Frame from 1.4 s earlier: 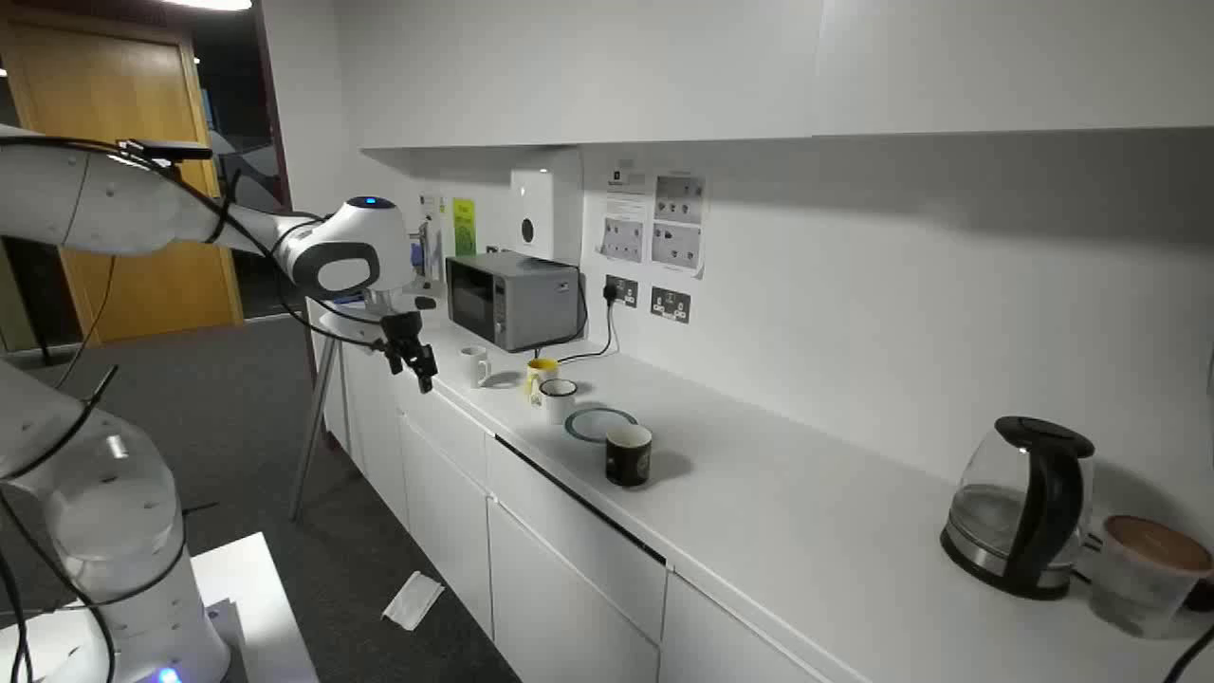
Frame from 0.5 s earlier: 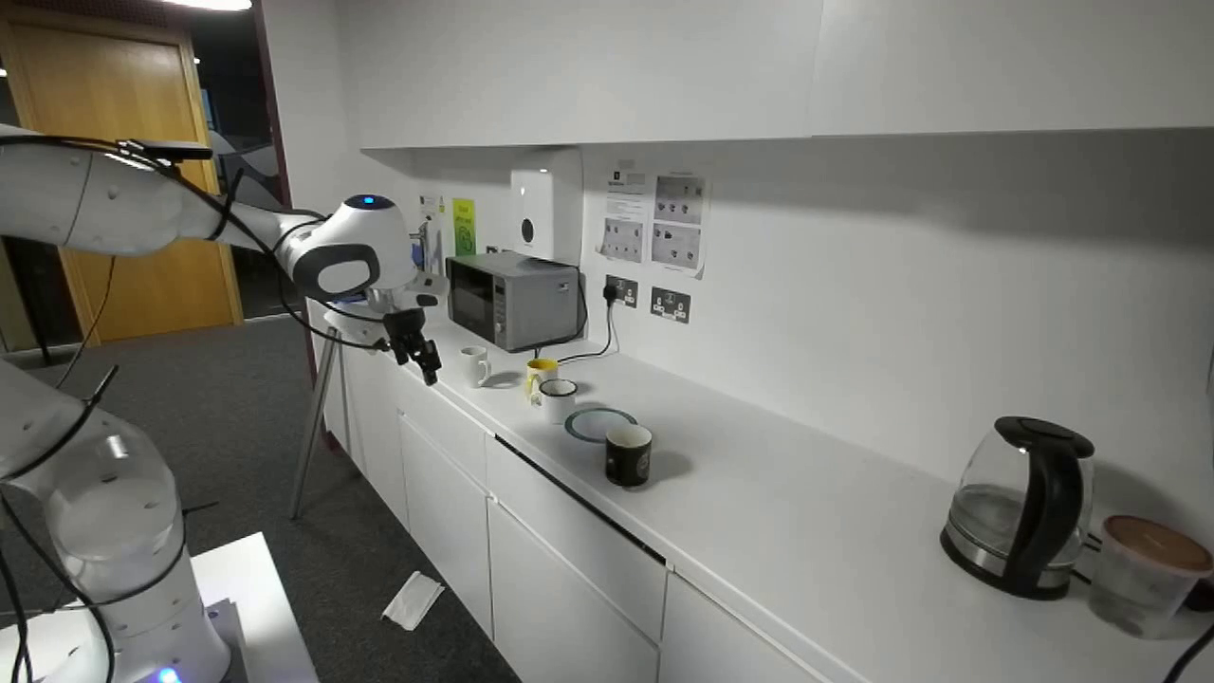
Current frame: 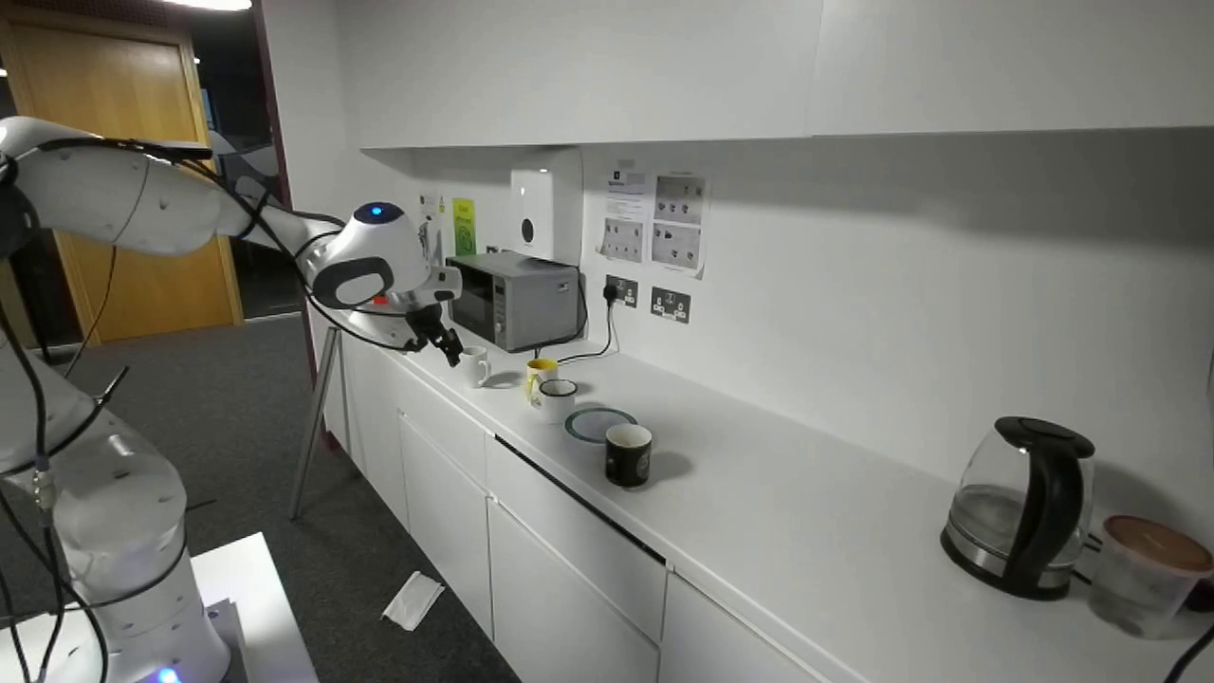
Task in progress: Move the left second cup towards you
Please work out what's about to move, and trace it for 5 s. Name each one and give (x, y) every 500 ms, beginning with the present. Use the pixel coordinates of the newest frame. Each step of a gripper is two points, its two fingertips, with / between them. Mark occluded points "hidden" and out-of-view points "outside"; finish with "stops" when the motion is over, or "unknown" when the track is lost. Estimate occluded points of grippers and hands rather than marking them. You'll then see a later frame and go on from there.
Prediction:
gripper: (456, 364)/(426, 347) (487, 353)/(456, 340) (503, 341)/(474, 326) (514, 351)/(483, 340) (535, 371)/(503, 362) stops

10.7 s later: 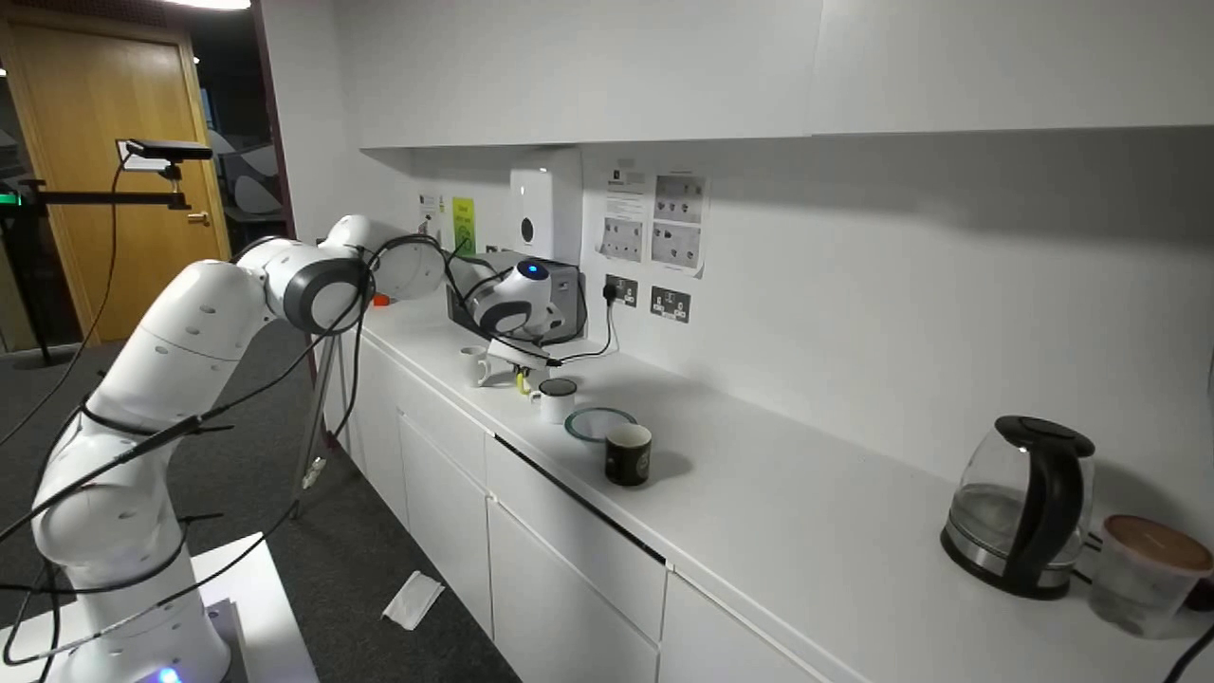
yellow and white mug: (533, 372) (533, 372) (531, 376) (528, 381) (522, 383) (518, 387) stops
gripper: (525, 377)/(519, 375) (526, 377)/(520, 376) (525, 379)/(519, 377) (520, 381)/(514, 379) (512, 382)/(507, 379) (509, 385)/(503, 382) (507, 388)/(501, 385) (504, 390)/(498, 387) (503, 392)/(497, 388) (506, 393)/(491, 386) (514, 391)/(483, 376)

